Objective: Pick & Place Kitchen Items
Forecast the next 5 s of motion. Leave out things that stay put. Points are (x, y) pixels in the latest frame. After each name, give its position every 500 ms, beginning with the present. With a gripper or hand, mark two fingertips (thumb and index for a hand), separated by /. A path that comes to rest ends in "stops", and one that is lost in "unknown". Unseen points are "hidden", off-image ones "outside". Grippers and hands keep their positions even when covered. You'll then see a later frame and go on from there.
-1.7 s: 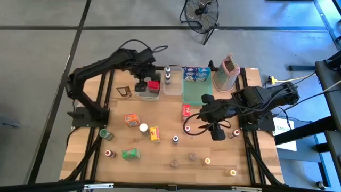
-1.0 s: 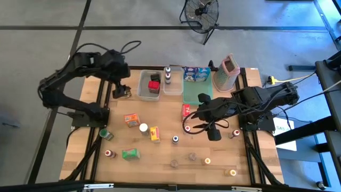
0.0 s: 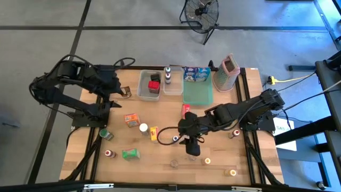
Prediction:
robot's right gripper: (180, 143)/(180, 135) (189, 139)/(191, 132) (190, 139)/(197, 129) (188, 137)/(198, 129) (185, 134)/(195, 127) (183, 132)/(193, 124) (183, 132)/(193, 124) (182, 133)/(192, 126) (182, 134)/(192, 126) (183, 133)/(191, 127) (185, 132)/(190, 128)

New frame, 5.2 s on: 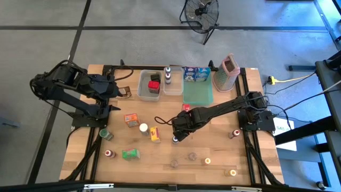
human hand: outside outside outside outside outside (191, 191)/(194, 185) (191, 189)/(194, 182) (191, 188)/(194, 179) (190, 186)/(194, 177) stops
robot's left gripper: (122, 97)/(121, 109) (122, 97)/(121, 109) (124, 97)/(121, 109) (126, 97)/(123, 110) (126, 97)/(122, 109) (130, 89)/(127, 102) (131, 90)/(127, 103) (131, 92)/(126, 105) stops
robot's right gripper: (185, 131)/(189, 129) (187, 133)/(190, 130) (185, 123)/(188, 119) (183, 91)/(187, 87) (178, 70)/(181, 67) (178, 71)/(181, 68) (178, 69)/(181, 66) (178, 71)/(181, 68) (178, 72)/(181, 69) stops

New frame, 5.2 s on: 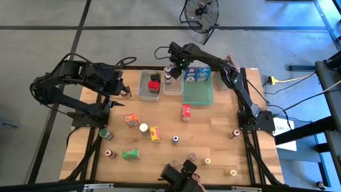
robot's left gripper: (129, 93)/(124, 106) (127, 94)/(123, 106) (125, 94)/(122, 106) (125, 94)/(122, 106) (126, 94)/(122, 106) (126, 94)/(122, 106) (127, 93)/(124, 105) (126, 94)/(123, 106) (123, 94)/(120, 106) (120, 93)/(117, 106) (120, 93)/(117, 106)
robot's right gripper: (177, 73)/(182, 68) (177, 68)/(181, 63) (177, 79)/(180, 73) (184, 102)/(190, 97) (187, 105)/(196, 100) (187, 107)/(196, 102) (184, 108)/(194, 102) (182, 108)/(195, 102) (182, 110)/(195, 104) (181, 110)/(194, 105) (180, 113)/(192, 108)

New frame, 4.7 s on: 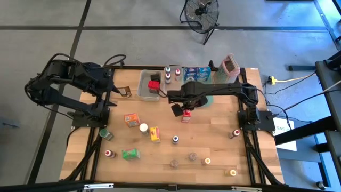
red drink carton: (186, 113) (186, 113) (187, 113) (190, 111) (194, 104) (194, 91) (195, 82) (195, 85) (193, 86) (193, 84) (192, 82)
robot's left gripper: (120, 93)/(117, 106) (121, 93)/(118, 105) (121, 93)/(119, 105) (123, 93)/(121, 105) (124, 93)/(122, 105) (124, 93)/(122, 105) (125, 91)/(125, 103) (129, 88)/(129, 100) (133, 90)/(134, 102) stops
robot's right gripper: (183, 112)/(196, 107) (181, 114)/(194, 109) (183, 116)/(193, 110) (188, 114)/(192, 112) (195, 107)/(198, 103) (198, 88)/(198, 83) (198, 84)/(197, 80) (197, 87)/(196, 82) (194, 87)/(193, 83) (194, 85)/(193, 80) (193, 85)/(192, 79)

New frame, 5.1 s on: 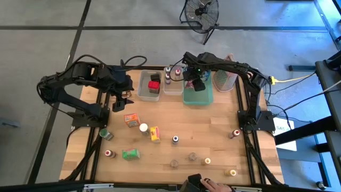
human hand: (205, 190)/(201, 180) (205, 190)/(200, 180) (202, 191)/(199, 182) (198, 191)/(197, 185) outside outside outside outside outside outside outside
robot's left gripper: (134, 91)/(134, 102) (134, 91)/(134, 102) (134, 91)/(134, 102) (134, 91)/(134, 102) (134, 91)/(133, 103) (134, 91)/(133, 103) (133, 97)/(131, 108) (132, 102)/(129, 113) (135, 114)/(129, 126) (122, 120)/(119, 132) (104, 127)/(102, 139)
robot's right gripper: (194, 84)/(192, 79) (194, 85)/(192, 79) (192, 83)/(191, 77) (188, 78)/(187, 71) (190, 85)/(190, 78) (194, 102)/(192, 95) (198, 120)/(195, 112) (199, 128)/(197, 119) (194, 139)/(193, 129) (199, 148)/(197, 137) (202, 148)/(199, 137)

